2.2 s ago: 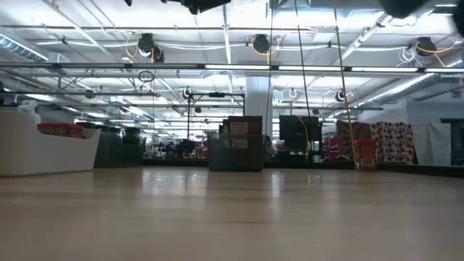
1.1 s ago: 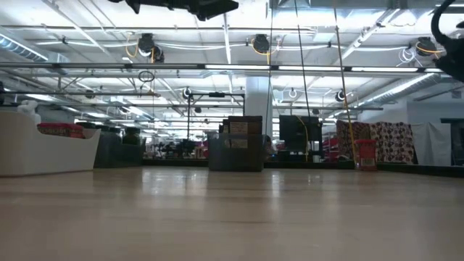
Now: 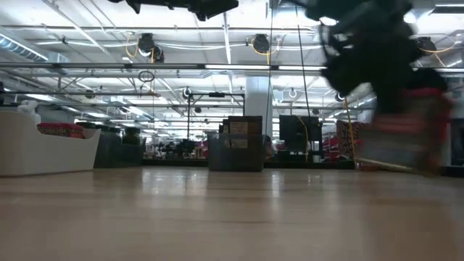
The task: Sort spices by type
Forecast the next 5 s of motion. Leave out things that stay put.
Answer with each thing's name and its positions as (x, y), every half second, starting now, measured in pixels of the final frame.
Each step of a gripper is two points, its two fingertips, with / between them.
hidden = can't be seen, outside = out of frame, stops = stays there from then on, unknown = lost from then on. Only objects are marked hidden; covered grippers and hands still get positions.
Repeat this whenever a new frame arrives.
red patterned smoked paprika tin: (403, 132) (341, 141) (290, 149) (286, 151) stops
robot's left gripper: (239, 3)/outside (240, 1)/outside outside outside outside outside (238, 0)/outside (237, 0)/outside (250, 14)/outside (294, 68)/(287, 59) (305, 116)/(292, 112)
robot's right gripper: (398, 117)/(417, 131) (293, 122)/(305, 131) (283, 141)/(293, 147) (275, 142)/(285, 149) (271, 139)/(281, 148) (266, 138)/(279, 150) (253, 124)/(266, 134) (285, 75)/(295, 84) (322, 32)/(332, 45) (352, 39)/(361, 51) (363, 36)/(373, 51)

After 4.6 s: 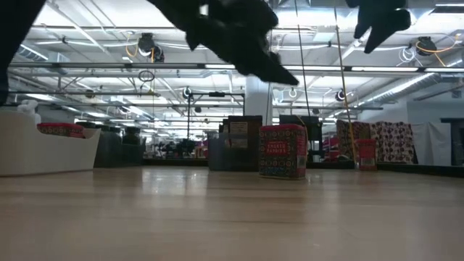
red patterned smoked paprika tin: (283, 152) (283, 152) (283, 152) (284, 152) (284, 151) (274, 120) (203, 85) (111, 70) (69, 92) (45, 110) (50, 119)
robot's left gripper: (297, 81)/(288, 74) (301, 122)/(287, 118) (291, 139)/(277, 138) (295, 143)/(282, 143) (296, 140)/(285, 140) (292, 124)/(285, 123) (225, 69)/(215, 59) (123, 71)/(110, 60) (73, 92)/(53, 85) (68, 104)/(46, 97) (69, 116)/(48, 111)
robot's right gripper: (356, 40)/(365, 53) (364, 35)/(373, 50) (363, 35)/(373, 50) (363, 35)/(372, 50) (363, 35)/(372, 50) (362, 35)/(372, 49) (354, 30)/(363, 46) (351, 28)/(359, 44) stops

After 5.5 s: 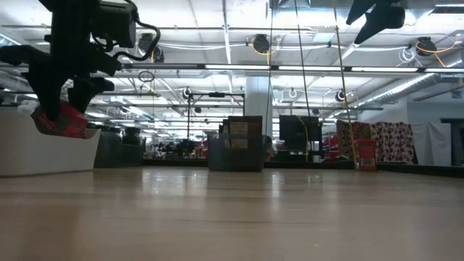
red patterned smoked paprika tin: (55, 128) (60, 132) (63, 134) (60, 135) (57, 136) (56, 137) (57, 138) (58, 141) (58, 144) stops
robot's left gripper: (76, 124)/(54, 121) (77, 127)/(53, 123) (76, 127)/(52, 123) (62, 126)/(36, 120) (60, 126)/(35, 120) (59, 129)/(36, 123) (62, 130)/(39, 124) (64, 130)/(34, 124) (80, 111)/(51, 96) (186, 69)/(185, 49) (222, 63)/(226, 40)
robot's right gripper: (348, 26)/(356, 43) (348, 26)/(356, 43) (348, 26)/(356, 43) (349, 26)/(356, 43) (349, 26)/(356, 43) (349, 26)/(356, 43) (349, 26)/(356, 43) (349, 26)/(356, 43) (349, 26)/(356, 43) (350, 33)/(360, 47) (333, 72)/(353, 74)

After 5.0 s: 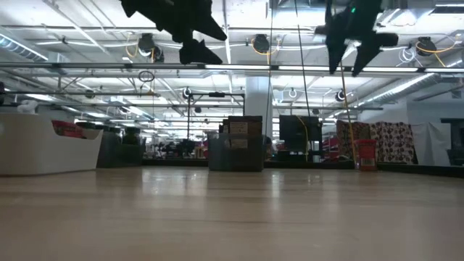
red patterned smoked paprika tin: (365, 154) (365, 154) (365, 154) (365, 154) (342, 143) (318, 131) (301, 123) (311, 134) (322, 144) (331, 153) (331, 153)
robot's left gripper: (222, 63)/(226, 40) (222, 59)/(225, 35) (222, 59)/(225, 34) (222, 59)/(225, 34) (222, 59)/(225, 35) (222, 59)/(225, 34) (227, 52)/(230, 27) (227, 53)/(230, 27) (227, 52)/(230, 26) (262, 44)/(263, 17) (328, 73)/(331, 50)
robot's right gripper: (333, 72)/(353, 74) (346, 117)/(369, 114) (351, 140)/(375, 138) (349, 143)/(373, 143) (353, 151)/(368, 150) (327, 137)/(341, 142) (300, 109)/(306, 117) (319, 121)/(322, 127) (319, 119)/(323, 128) (337, 73)/(342, 86) (370, 46)/(380, 65)

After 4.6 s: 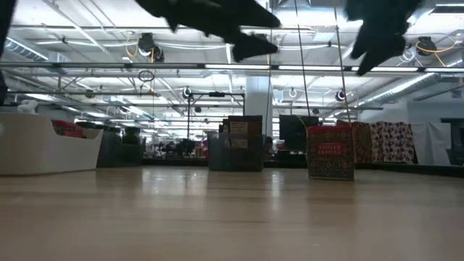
red patterned smoked paprika tin: (331, 153) (331, 153) (331, 153) (331, 153) (329, 152) (274, 62) (141, 56) (67, 86) (39, 111) (42, 132) (44, 144)
robot's left gripper: (276, 48)/(278, 23) (331, 90)/(334, 72) (335, 134)/(338, 128) (332, 136)/(336, 132) (326, 141)/(330, 136) (281, 56)/(280, 42) (161, 47)/(155, 33) (75, 75)/(64, 64) (67, 110)/(53, 102) (59, 123)/(42, 118) (58, 124)/(36, 118)
robot's right gripper: (349, 64)/(355, 78) (371, 47)/(381, 65) (370, 48)/(380, 65) (369, 49)/(379, 65) (369, 49)/(379, 65) (368, 48)/(378, 64) (355, 43)/(364, 61) (343, 44)/(354, 61) (342, 49)/(352, 64) stops

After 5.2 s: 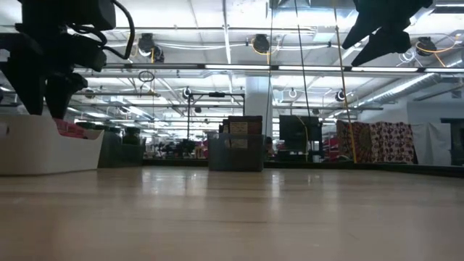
robot's left gripper: (58, 123)/(36, 118) (90, 95)/(75, 84) (184, 29)/(186, 8) outside outside outside (116, 22)/(115, 15) (117, 50)/(117, 49) (122, 66)/(122, 65) (124, 71)/(123, 69) (124, 71)/(123, 69)
robot's right gripper: (344, 50)/(353, 65) (343, 49)/(352, 64) (313, 9)/(318, 31) outside outside outside (346, 36)/(346, 36) (342, 61)/(342, 61) (341, 63)/(341, 63) (346, 94)/(346, 94) (349, 104)/(349, 104)

